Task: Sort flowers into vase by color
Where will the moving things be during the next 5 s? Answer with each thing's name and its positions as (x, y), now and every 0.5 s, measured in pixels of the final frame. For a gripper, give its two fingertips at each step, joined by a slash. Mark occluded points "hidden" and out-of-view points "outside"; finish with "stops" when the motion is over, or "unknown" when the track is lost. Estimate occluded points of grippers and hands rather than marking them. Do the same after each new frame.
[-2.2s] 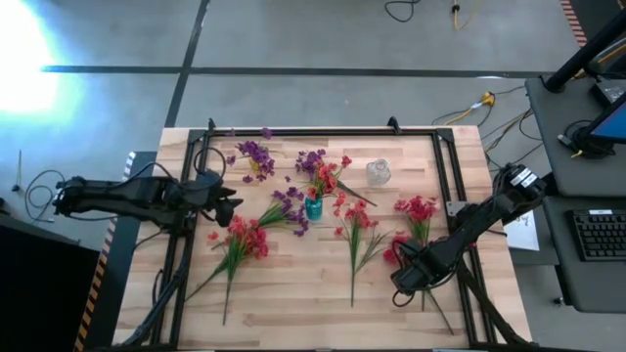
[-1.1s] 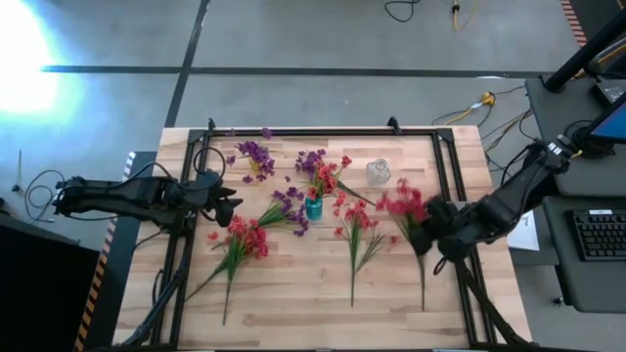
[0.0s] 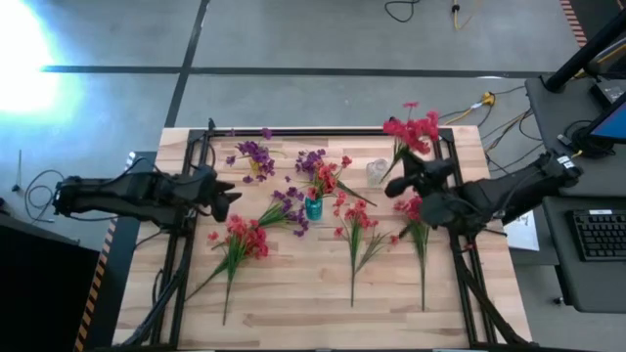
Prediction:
deep pink flower bunch: (407, 142) (412, 126) (407, 126) (399, 130) (392, 133) (388, 135) (384, 136) stops
robot's left gripper: (235, 187)/(241, 194) (234, 182)/(240, 190) (234, 183)/(240, 191) (234, 183)/(240, 191) (234, 183)/(240, 191) (234, 183)/(240, 191) (237, 197)/(242, 203) (242, 210)/(245, 217) (233, 240)/(239, 247) (226, 267)/(235, 272) (224, 276)/(236, 282)
robot's right gripper: (403, 149)/(403, 149) (407, 134)/(407, 134) (401, 134)/(401, 134) (395, 137)/(396, 137) (388, 140)/(394, 139) (382, 146)/(395, 141) (379, 160)/(395, 152) (386, 179)/(401, 170) (385, 198)/(398, 189) (385, 211)/(397, 200) (385, 211)/(397, 200)

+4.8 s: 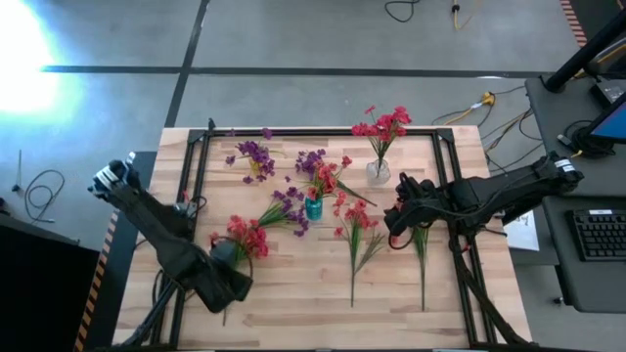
large coral flower bunch: (234, 256) (234, 256) (234, 256) (234, 256) (240, 258) (238, 258) (236, 246) (244, 228) (260, 235) (283, 258) (306, 275)
robot's left gripper: (227, 277)/(238, 283) (227, 280)/(239, 287) (226, 278)/(237, 283) (229, 279)/(237, 283) (232, 279)/(233, 280) (226, 282)/(226, 282) (227, 271)/(227, 271) (238, 254)/(238, 254) (256, 259)/(256, 259) (275, 258)/(275, 258) (306, 266)/(306, 266)
robot's right gripper: (385, 211)/(397, 200) (385, 214)/(396, 203) (385, 214)/(396, 202) (384, 214)/(395, 202) (384, 214)/(395, 202) (384, 214)/(394, 202) (384, 215)/(394, 202) (385, 219)/(394, 207) (376, 231)/(382, 215) (357, 240)/(361, 220) (336, 253)/(339, 232)

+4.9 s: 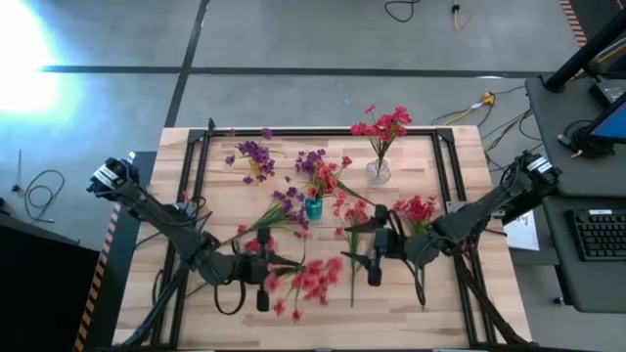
large coral flower bunch: (304, 277) (314, 267) (324, 255) (332, 256) (334, 254) (335, 245) (332, 218) (329, 192) (324, 180) (321, 180) (318, 180)
robot's left gripper: (302, 266)/(302, 266) (313, 260)/(313, 260) (321, 252)/(321, 252) (333, 254)/(333, 254) (334, 252)/(334, 252) (331, 248)/(332, 253) (309, 237)/(312, 253) (279, 219)/(284, 234) (275, 216)/(280, 231) stops
robot's right gripper: (340, 251)/(343, 231) (328, 265)/(329, 243) (326, 266)/(327, 244) (323, 261)/(325, 239) (324, 256)/(325, 244) (324, 250)/(324, 249) (321, 232)/(322, 230) (316, 197)/(317, 195) (315, 187)/(316, 185) stops

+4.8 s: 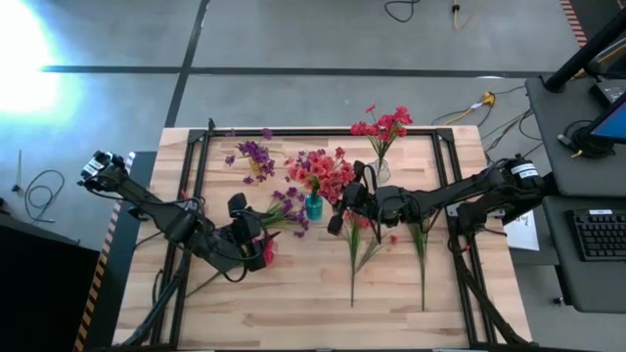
large coral flower bunch: (319, 180) (317, 181) (316, 182) (315, 183) (314, 185) (309, 190) (305, 197) stops
small coral flower bunch: (321, 180) (319, 179) (317, 178) (315, 178) (314, 178) (314, 178) (320, 179) (325, 180) (325, 180) (325, 181) (332, 189)
robot's left gripper: (275, 216)/(280, 231) (275, 216)/(280, 231) (275, 216)/(280, 231) (275, 216)/(280, 231) (275, 216)/(280, 231) (274, 214)/(280, 229) (274, 214)/(279, 229) (274, 214)/(279, 229) (276, 215)/(281, 229) (286, 212)/(295, 225) (307, 220)/(312, 232)
robot's right gripper: (314, 185)/(314, 184) (311, 188)/(311, 186) (311, 189)/(312, 187) (311, 189)/(312, 188) (312, 193)/(314, 189) (310, 199)/(316, 185) (314, 204)/(321, 188) (315, 211)/(321, 195) (321, 219)/(325, 204) (325, 229)/(329, 212) (326, 243)/(328, 225)

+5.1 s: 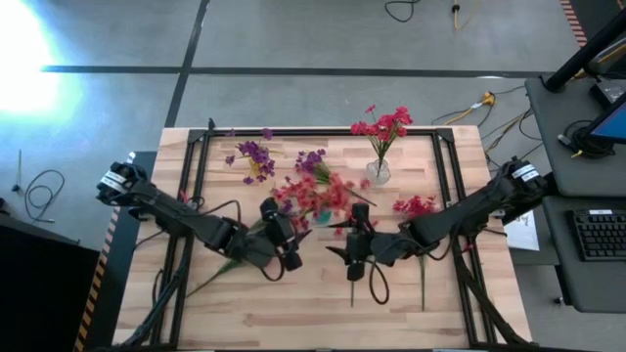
large coral flower bunch: (309, 198) (316, 191) (315, 190) (314, 190) (315, 190) stops
small coral flower bunch: (335, 195) (347, 198) (348, 196) (347, 193) (345, 189) (342, 185) stops
robot's left gripper: (306, 217)/(312, 228) (309, 205)/(315, 216) (307, 206)/(313, 217) (306, 208)/(312, 219) (305, 212)/(311, 223) (303, 234)/(306, 247) (293, 216)/(296, 231) (303, 192)/(303, 207) (317, 176)/(316, 193) (326, 170)/(323, 186) (335, 174)/(330, 188)
robot's right gripper: (326, 245)/(328, 226) (325, 241)/(327, 221) (319, 233)/(325, 207) (319, 238)/(320, 212) (318, 236)/(319, 209) (318, 232)/(318, 206) (319, 237)/(316, 211) stops

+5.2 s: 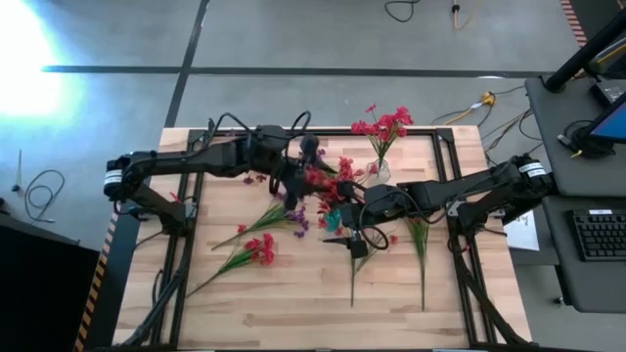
robot's left gripper: (336, 174)/(330, 189) (342, 180)/(335, 194) (342, 186)/(338, 193) (339, 188)/(339, 188) (337, 188)/(337, 188) (334, 190)/(334, 190) (336, 188)/(330, 199) (342, 190)/(332, 205) (344, 193)/(338, 202) (342, 193)/(342, 194) (342, 192)/(342, 192)

